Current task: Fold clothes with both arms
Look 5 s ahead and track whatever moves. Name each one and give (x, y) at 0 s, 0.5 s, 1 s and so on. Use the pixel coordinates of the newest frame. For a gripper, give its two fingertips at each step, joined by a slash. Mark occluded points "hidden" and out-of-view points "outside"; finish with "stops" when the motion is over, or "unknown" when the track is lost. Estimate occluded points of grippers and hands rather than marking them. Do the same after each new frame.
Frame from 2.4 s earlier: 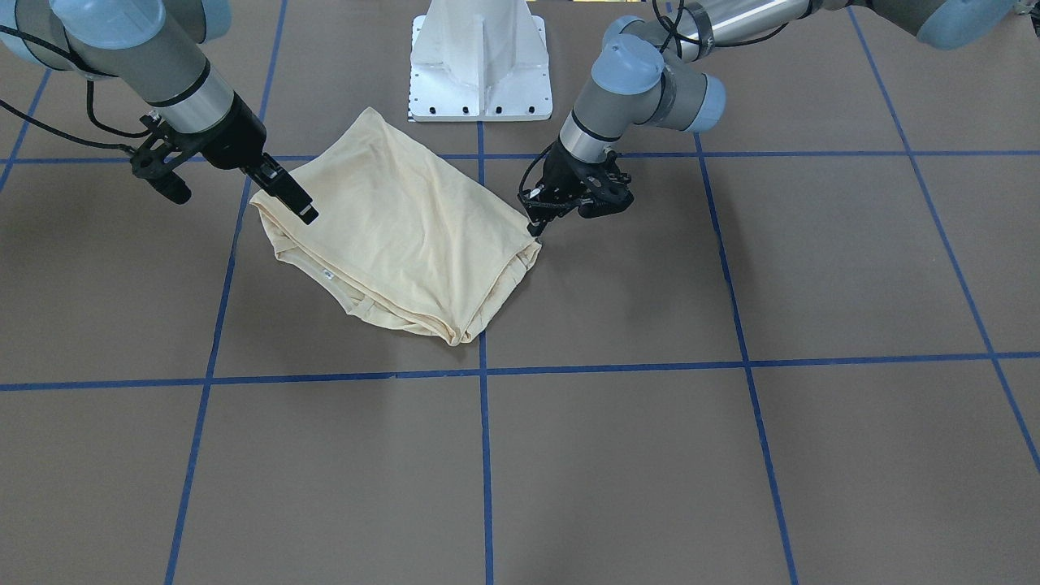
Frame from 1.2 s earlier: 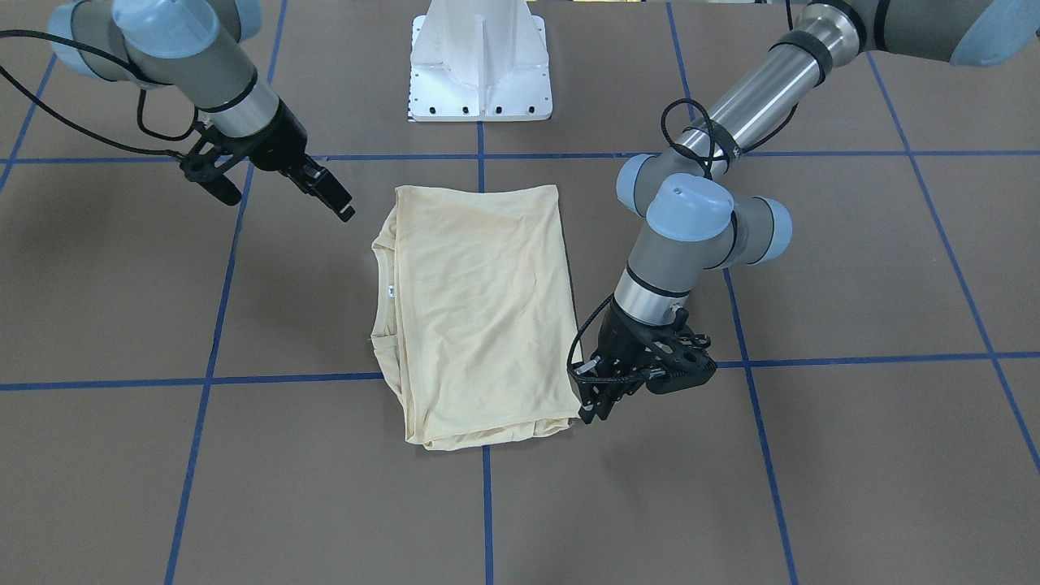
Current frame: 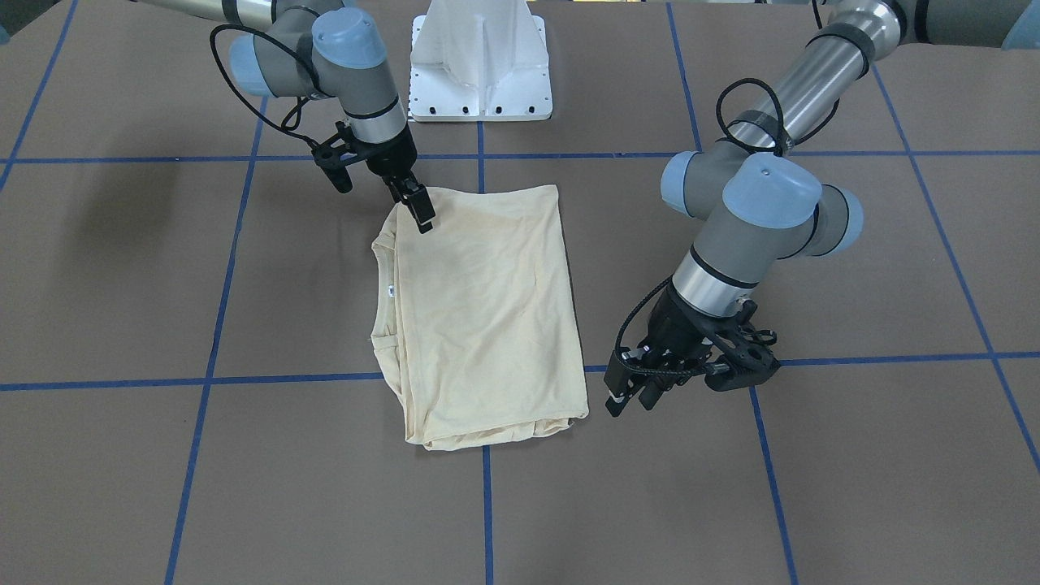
cream T-shirt: (479, 315) (479, 315) (479, 315) (479, 315) (479, 314) (478, 312) (478, 312) (478, 312) (478, 312) (476, 299) (471, 263)
robot's left gripper: (642, 407)/(611, 413) (643, 407)/(612, 413) (642, 406)/(610, 412) (638, 404)/(607, 410) (626, 340)/(598, 343) (582, 229)/(560, 234) (565, 203)/(544, 209) (557, 193)/(537, 198) (551, 185)/(535, 189) (541, 182)/(541, 183) (547, 137)/(546, 137)
robot's right gripper: (426, 230)/(401, 201) (418, 235)/(396, 208) (410, 233)/(396, 216) (407, 218)/(406, 217) (405, 214)/(404, 213) (398, 208)/(397, 207) (398, 208)/(397, 207) (399, 208)/(398, 206) (398, 207)/(397, 206) (398, 207)/(397, 206) (394, 179)/(393, 177)

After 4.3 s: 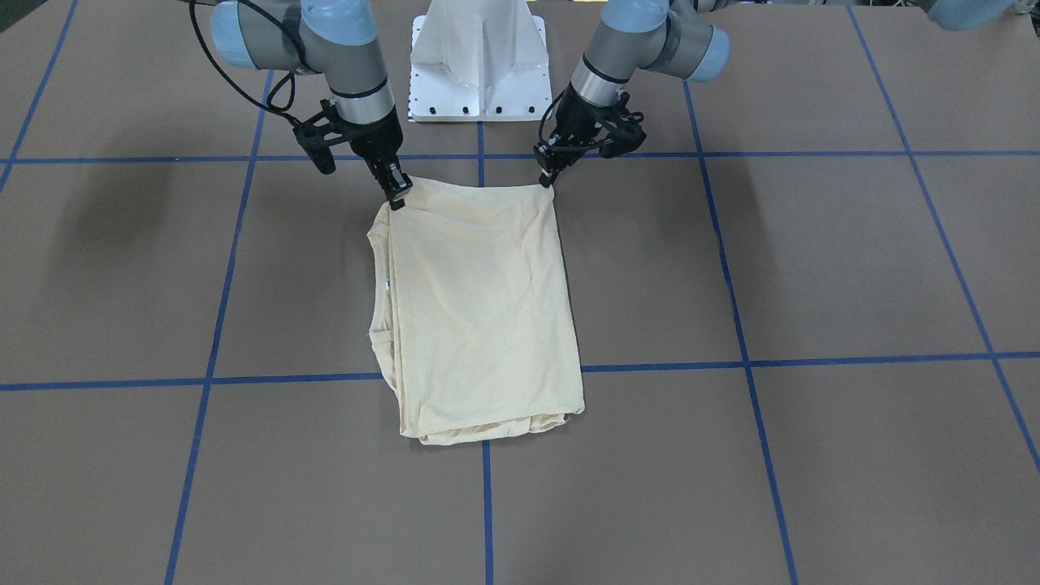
cream T-shirt: (478, 312) (473, 277) (468, 250) (463, 246) (462, 273) (462, 300) (459, 310) stops
robot's left gripper: (543, 187)/(543, 187) (544, 158)/(544, 158) (545, 107)/(545, 107) (549, 169)/(548, 169) (560, 279)/(559, 279) (571, 330)/(570, 330) (622, 355)/(590, 367) (644, 350)/(605, 356) (777, 344)/(726, 334) (1006, 330)/(932, 305) outside
robot's right gripper: (398, 207)/(397, 206) (397, 198)/(396, 197) (384, 139)/(383, 138) (379, 189)/(378, 188) (385, 278)/(384, 276) (382, 333)/(381, 331) (364, 410)/(340, 381) (291, 438)/(249, 396) (130, 435)/(75, 407) outside outside

